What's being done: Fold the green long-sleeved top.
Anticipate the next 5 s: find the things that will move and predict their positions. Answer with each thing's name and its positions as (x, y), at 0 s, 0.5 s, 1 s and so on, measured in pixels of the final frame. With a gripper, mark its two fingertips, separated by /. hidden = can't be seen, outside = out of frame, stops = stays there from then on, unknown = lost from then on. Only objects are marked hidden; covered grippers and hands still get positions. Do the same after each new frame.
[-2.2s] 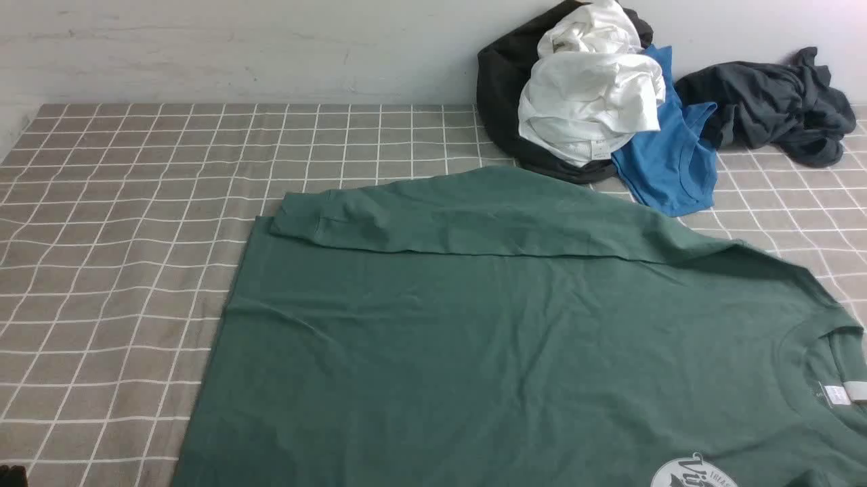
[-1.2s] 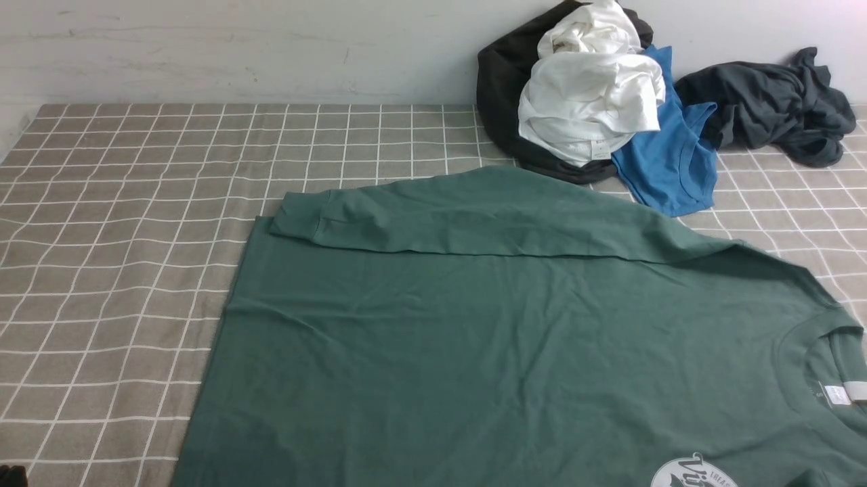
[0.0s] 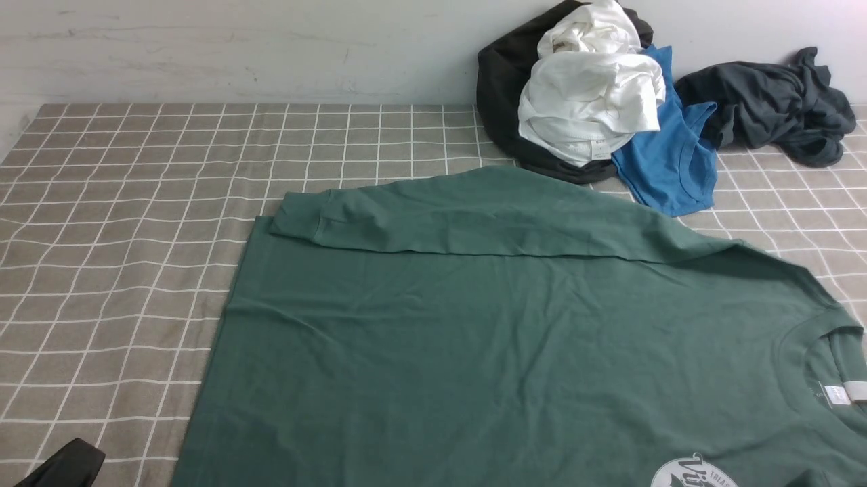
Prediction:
robot's left gripper: (89, 457)/(89, 457) (102, 442)/(102, 442) outside outside outside (285, 330)/(287, 333) (278, 285)/(301, 303) (277, 211)/(324, 218) (286, 214)/(326, 219) (300, 200)/(305, 200) (289, 192)/(303, 194)
robot's right gripper: outside outside (799, 413)/(799, 413) outside outside outside (793, 477)/(793, 477) (741, 416)/(741, 416) (739, 416)/(739, 416) (734, 406)/(734, 406) (732, 401)/(732, 401)

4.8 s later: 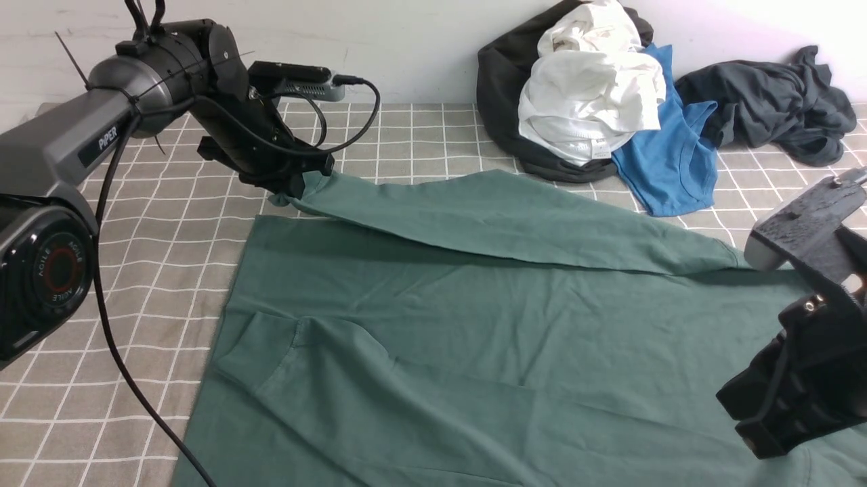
green long-sleeved top: (515, 345) (515, 346) (512, 352) (508, 360) stops
robot's left gripper: (294, 191)/(300, 192) (286, 208)/(290, 209) (264, 184)/(264, 184) (181, 322)/(182, 322) (133, 455)/(178, 471) outside outside outside outside outside outside
robot's right gripper: (732, 401)/(732, 401) (732, 400)/(732, 400) (736, 403)/(736, 403) (752, 416)/(752, 416) outside outside outside outside outside outside/(642, 486) outside/(659, 484)

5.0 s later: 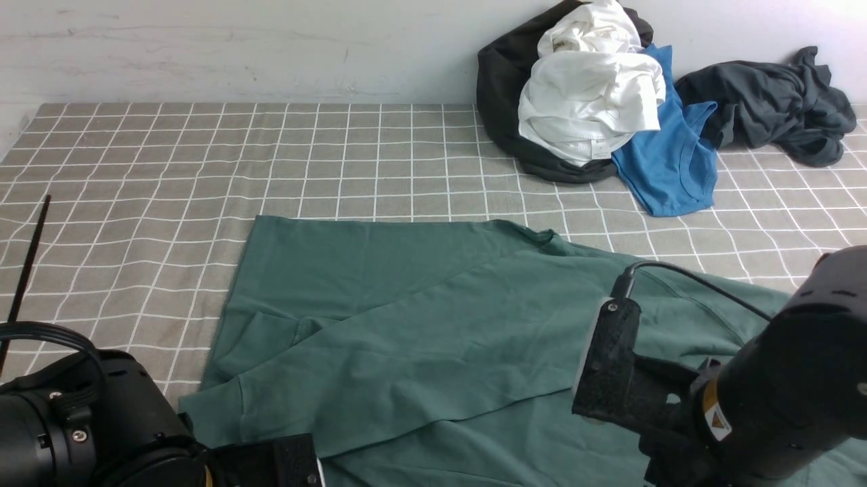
green long-sleeved top: (507, 365) (507, 365) (507, 365) (507, 365) (507, 365) (504, 357) (499, 338) (493, 318) (500, 302) (509, 300) (511, 300)
robot's left gripper: outside outside outside outside outside outside outside (230, 243)/(231, 245) (280, 187)/(283, 190) (245, 176)/(273, 195) (248, 220)/(262, 227)
robot's right gripper: outside/(659, 484) outside outside outside outside outside outside (689, 266)/(690, 264) (649, 250)/(652, 246) (626, 235)/(653, 216) (526, 243)/(540, 237)

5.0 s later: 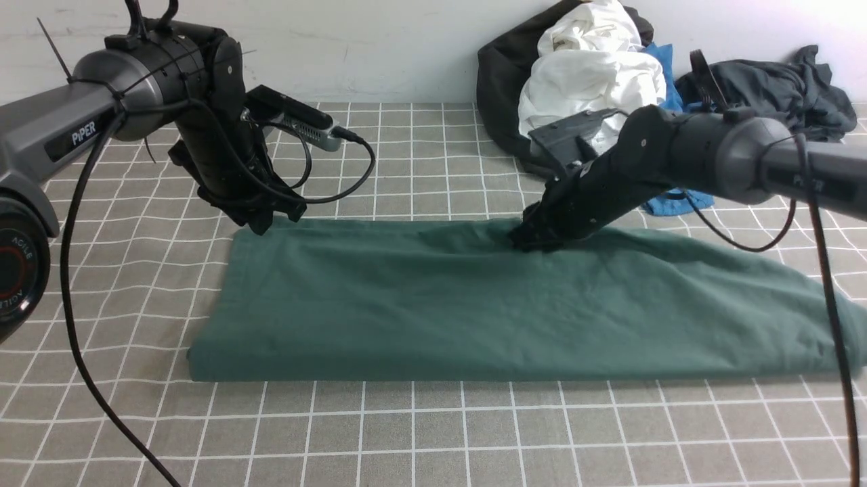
green long-sleeved top: (511, 300) (511, 300) (511, 300) (536, 294) (562, 287) (581, 271) (462, 306) stops
robot's left gripper: (248, 220)/(262, 227) (232, 199)/(232, 199) (267, 164)/(267, 164) (280, 164)/(280, 164) (276, 159)/(276, 159) (89, 94)/(89, 94) outside outside outside (8, 460)/(8, 460) (17, 471)/(17, 471)
robot's right gripper: (526, 243)/(540, 237) (680, 145)/(698, 142) (859, 301)/outside (808, 335)/outside (827, 324)/(837, 324) (795, 101)/(798, 100) (386, 224)/(388, 222) (302, 242)/(340, 221) (341, 212)/(364, 199) (546, 191)/(546, 191) (758, 204)/(758, 204)

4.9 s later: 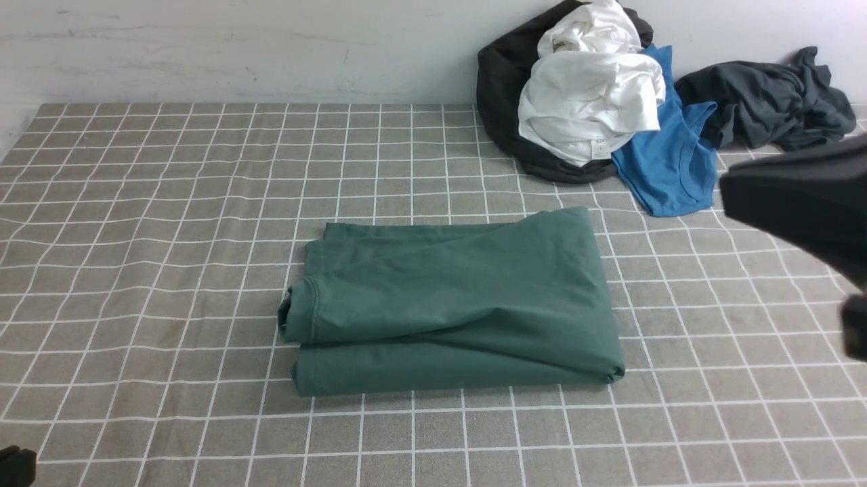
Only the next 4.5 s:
robot's left gripper: (17, 471)/(17, 471) (17, 471)/(17, 471) (18, 471)/(18, 471) (18, 471)/(18, 471) (17, 471)/(17, 471) (17, 471)/(17, 471) (22, 469)/(22, 469) (11, 453)/(11, 453) (21, 486)/(21, 486) (19, 486)/(19, 486)
robot's right gripper: (730, 189)/(730, 189) (752, 279)/(752, 279) (793, 292)/(793, 292) outside outside stops

